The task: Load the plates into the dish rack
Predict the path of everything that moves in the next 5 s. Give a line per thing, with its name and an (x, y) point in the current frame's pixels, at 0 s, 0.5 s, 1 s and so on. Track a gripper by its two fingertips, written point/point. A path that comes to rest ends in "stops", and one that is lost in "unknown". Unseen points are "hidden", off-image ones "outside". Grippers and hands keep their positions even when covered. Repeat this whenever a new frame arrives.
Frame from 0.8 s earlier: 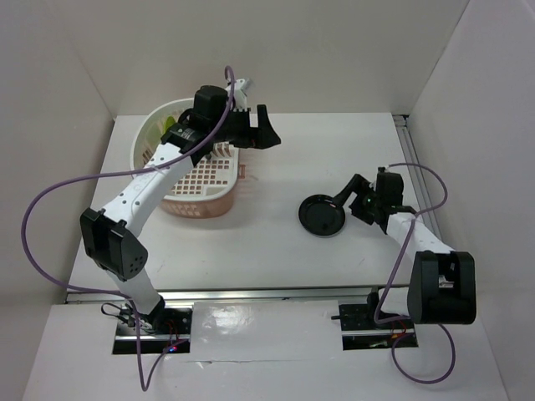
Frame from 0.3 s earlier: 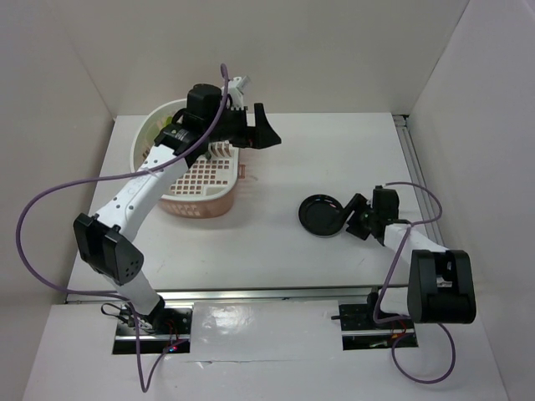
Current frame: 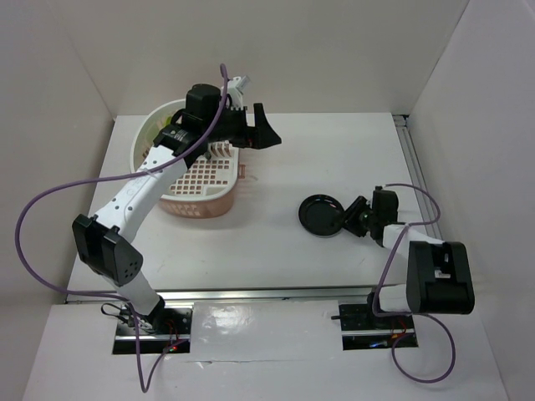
black plate: (322, 215) (323, 200) (322, 171) (293, 154) (284, 147) (251, 112) hidden hidden hidden hidden hidden
robot's left gripper: (260, 138)/(280, 140) (260, 139)/(280, 141) (260, 142)/(280, 144) (263, 145)/(280, 146) (267, 144)/(268, 144) (238, 99)/(239, 99) (202, 104)/(203, 104) (203, 116)/(204, 116) (208, 128)/(210, 128) (208, 130)/(209, 130) (211, 134)/(212, 135)
robot's right gripper: (336, 219)/(343, 225) (340, 220)/(340, 220) (344, 178)/(344, 178) (310, 155)/(310, 155) (301, 149)/(310, 154) (299, 152)/(313, 160) (298, 162)/(313, 170) (291, 169)/(306, 176) (288, 172)/(304, 180) stops

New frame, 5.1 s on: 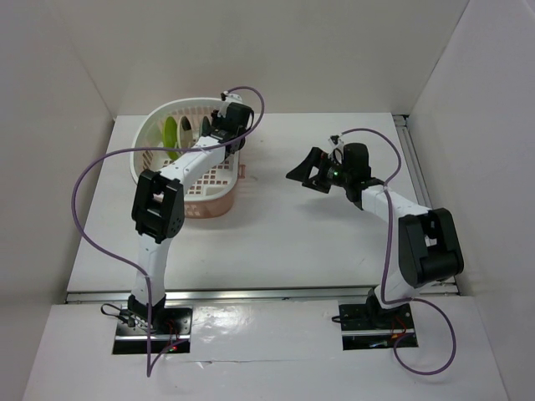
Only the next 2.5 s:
robot's left gripper: (209, 134)/(213, 135) (207, 131)/(221, 133) (205, 124)/(232, 127) (161, 118)/(195, 111) (120, 164)/(155, 153) (121, 181)/(155, 169)
robot's right gripper: (287, 175)/(302, 183) (286, 176)/(301, 184) (293, 156)/(313, 162) (318, 107)/(347, 111) (336, 112)/(368, 115) (359, 147)/(393, 151)

